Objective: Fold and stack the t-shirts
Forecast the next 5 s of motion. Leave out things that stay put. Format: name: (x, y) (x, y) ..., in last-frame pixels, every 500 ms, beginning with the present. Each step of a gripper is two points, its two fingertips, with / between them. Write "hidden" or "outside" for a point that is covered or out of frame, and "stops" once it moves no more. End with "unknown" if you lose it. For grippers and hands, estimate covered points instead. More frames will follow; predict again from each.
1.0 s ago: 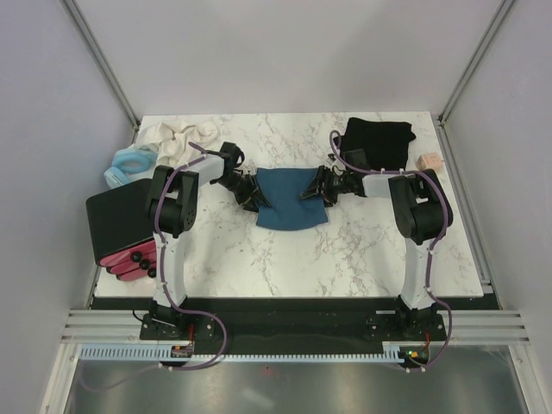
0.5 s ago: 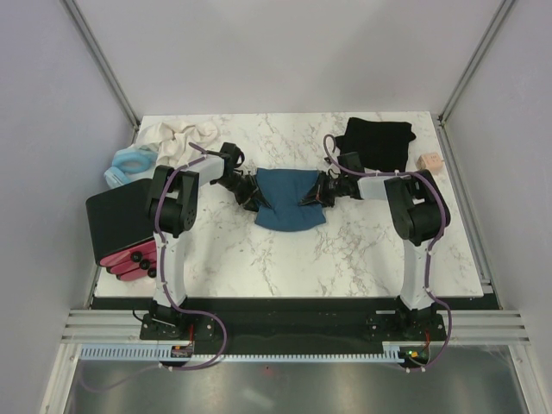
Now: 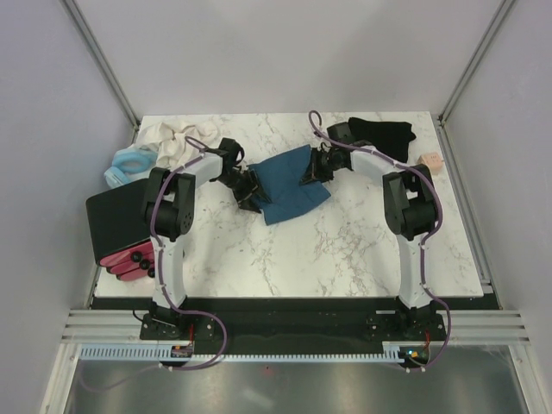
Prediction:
folded blue t-shirt: (289, 185) (296, 164) (309, 149) (311, 143) (326, 133) (351, 127) (371, 126) (375, 136) (378, 139) stops
robot's left gripper: (261, 212)/(271, 203) (244, 220)/(255, 213) (239, 228)/(251, 221) (240, 235)/(253, 229) (241, 235)/(253, 230) (242, 238)/(254, 233) (244, 238)/(256, 233) (246, 238)/(258, 233) stops
robot's right gripper: (303, 183)/(303, 183) (313, 159)/(313, 159) (324, 148)/(324, 148) (324, 144)/(324, 144) (335, 126)/(335, 126) (367, 120)/(367, 120) (385, 121)/(385, 121) (386, 135)/(396, 138) (399, 138)/(410, 141) (415, 121)/(415, 121) (397, 135)/(397, 135)

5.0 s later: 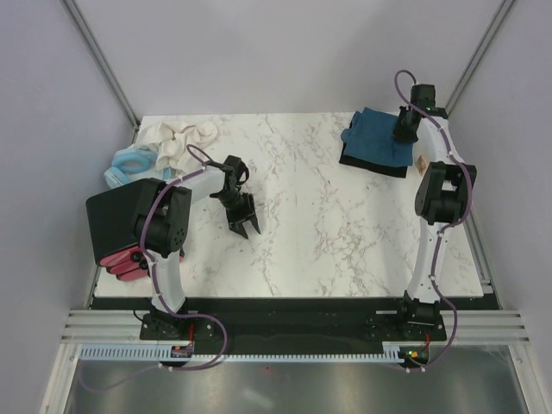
robot's left gripper: (249, 237)/(259, 232) (250, 236)/(260, 231) (319, 148)/(319, 148) (332, 175)/(332, 175) (327, 179)/(327, 179) (319, 186)/(319, 186) (311, 185)/(311, 185) (305, 189)/(305, 189) (301, 193)/(301, 193) (297, 195)/(297, 195) (291, 199)/(291, 199)
robot's right gripper: (396, 139)/(396, 139) (394, 150)/(394, 150) (403, 107)/(403, 107) (395, 152)/(395, 152) (407, 151)/(407, 151) (406, 162)/(406, 162) (403, 155)/(409, 157) (410, 137)/(410, 137) (404, 152)/(404, 152) (404, 149)/(404, 149) (398, 135)/(402, 136)

